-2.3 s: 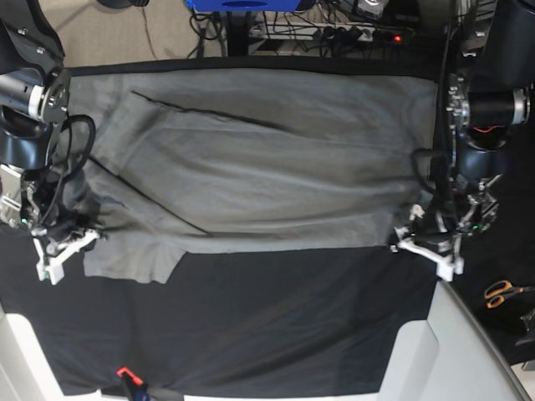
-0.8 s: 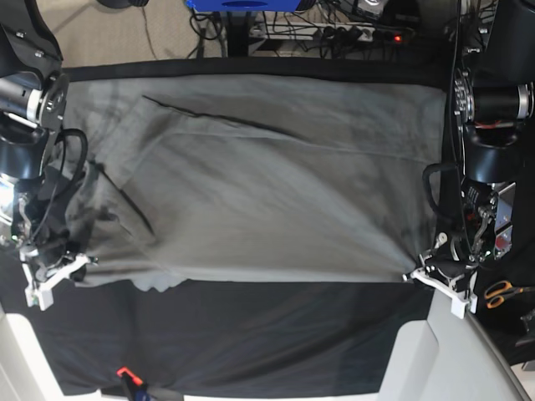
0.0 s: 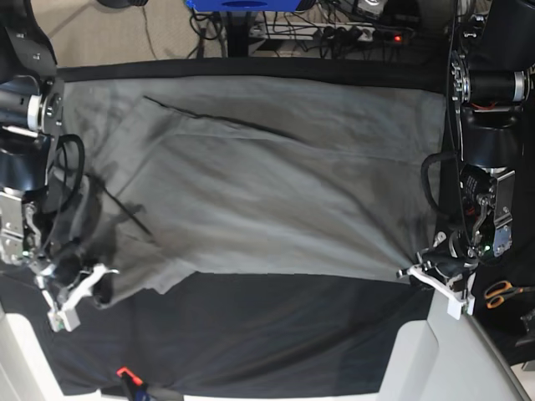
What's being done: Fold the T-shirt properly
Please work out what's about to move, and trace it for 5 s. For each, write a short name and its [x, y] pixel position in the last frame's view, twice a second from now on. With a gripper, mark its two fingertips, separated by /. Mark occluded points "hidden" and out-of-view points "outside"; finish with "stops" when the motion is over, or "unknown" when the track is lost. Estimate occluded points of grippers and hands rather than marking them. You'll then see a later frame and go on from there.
grey T-shirt: [244, 180] [242, 180] [240, 179] [239, 178] [237, 180] [238, 180] [238, 179] [237, 169] [235, 162] [234, 155] [234, 149]
robot's left gripper: [418, 284]/[416, 285] [430, 275]/[428, 276] [429, 265]/[428, 266] [403, 278]/[401, 279] [404, 279]/[402, 280] [403, 286]/[401, 286] [401, 273]/[399, 273] [409, 253]/[407, 253] [414, 225]/[412, 225] [409, 201]/[408, 201] [410, 190]/[408, 190]
robot's right gripper: [106, 303]/[105, 303] [113, 311]/[112, 311] [115, 301]/[114, 301] [99, 297]/[99, 297] [94, 314]/[94, 314] [84, 300]/[83, 300] [86, 272]/[86, 272] [90, 246]/[89, 246] [93, 240]/[92, 240] [75, 216]/[75, 216] [75, 199]/[74, 199]

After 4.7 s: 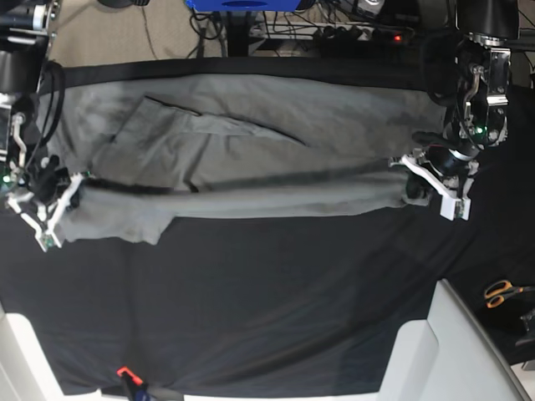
grey T-shirt: [234, 150] [234, 148] [235, 145] [237, 142] stops
robot's left gripper: [413, 196]/[411, 196] [411, 183]/[410, 183] [416, 176]/[415, 176] [417, 168]/[416, 167] [410, 162]/[408, 162] [408, 156]/[406, 156] [458, 161]/[422, 160] [462, 156]/[434, 152] [461, 140]/[436, 143] [455, 142]/[428, 144] [382, 167]/[382, 167]
robot's right gripper: [77, 208]/[76, 208] [78, 188]/[77, 188] [77, 170]/[77, 170] [83, 154]/[83, 154] [88, 144]/[87, 145] [88, 144]/[87, 144] [95, 146]/[67, 151] [101, 146]/[72, 152] [100, 144]/[72, 150] [101, 144]/[72, 149] [112, 134]/[85, 138]

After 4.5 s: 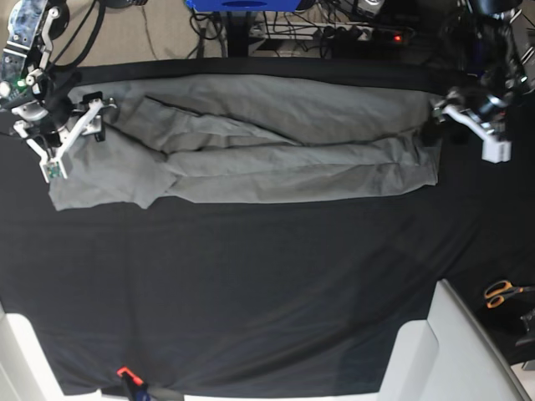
grey T-shirt: [240, 140] [240, 140] [240, 140] [240, 140] [241, 140] [241, 140] [241, 140] [241, 140] [241, 140] [245, 141] [263, 145]
robot's left gripper: [455, 142]/[428, 144] [382, 167]/[382, 167] [397, 159]/[397, 159] [415, 180]/[415, 180] [430, 192]/[429, 192] [493, 151]/[493, 151] [479, 136]/[462, 144] [461, 138]/[438, 149] [426, 156]/[403, 164] [411, 153]/[409, 154] [443, 172]/[441, 172]
robot's right gripper: [101, 144]/[72, 149] [112, 134]/[85, 138] [112, 137]/[84, 141] stops

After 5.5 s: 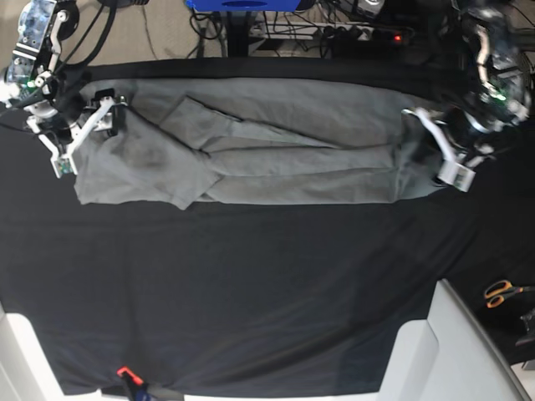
grey T-shirt: [255, 143] [232, 141] [228, 141] [225, 141] [223, 141] [219, 142] stops
robot's left gripper: [417, 164]/[414, 162] [351, 150]/[347, 149] [308, 158]/[305, 157] [302, 165]/[298, 165] [296, 170]/[292, 170] [272, 163]/[269, 162] [272, 165]/[269, 165] [270, 176]/[239, 170] [225, 202]/[194, 190] [389, 171]/[389, 171] [467, 116]/[466, 116]
robot's right gripper: [112, 139]/[84, 143] [112, 140]/[84, 144] [112, 140]/[83, 144] [112, 140]/[83, 145] [110, 140]/[82, 145] [109, 145]/[81, 149] [109, 145]/[81, 149] [109, 145]/[81, 149] [109, 144]/[81, 149] [162, 124]/[131, 137] [255, 81]/[229, 96]

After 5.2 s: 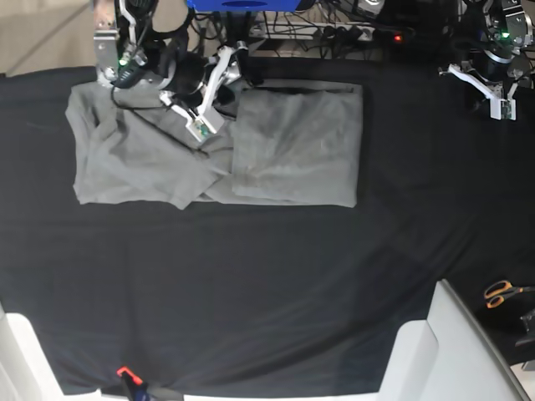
grey T-shirt: [217, 142] [217, 142] [217, 142] [217, 141] [217, 141] [217, 141] [217, 141] [217, 141] [217, 141] [218, 141] [183, 146]
robot's left gripper: [470, 109]/[470, 109] [470, 110]/[470, 110] [470, 110]/[470, 110] [469, 110]/[469, 110] [469, 110]/[469, 110] [465, 113]/[465, 113] [459, 109]/[459, 109] stops
robot's right gripper: [259, 87]/[234, 101] [262, 97]/[239, 108] [249, 100]/[247, 100] [238, 98]/[236, 99] [242, 91]/[221, 101] [90, 169]/[64, 169] [72, 159]/[55, 149] [108, 150]/[91, 142] [121, 156]/[103, 149] [130, 154]/[122, 151] [79, 166]/[77, 165]

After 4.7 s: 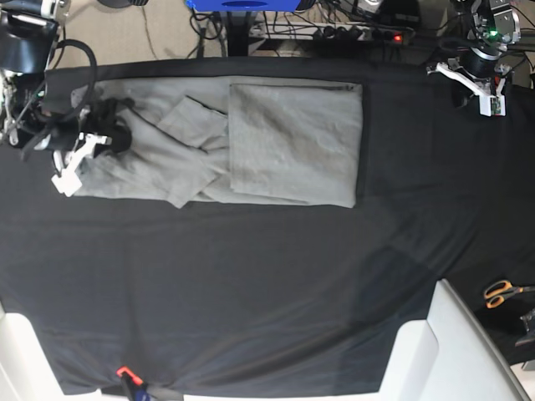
grey T-shirt: [218, 140] [159, 150] [192, 149] [209, 149] [213, 149] [214, 149] [216, 149] [217, 149] [218, 149] stops
robot's right gripper: [125, 152]/[123, 151] [63, 171]/[61, 171] [107, 177]/[104, 177] [177, 157]/[174, 158] [199, 158]/[196, 159] [213, 158]/[210, 159] [214, 160]/[211, 161] [217, 154]/[214, 155] [223, 154]/[220, 155] [234, 151]/[232, 152] [237, 156]/[233, 157]

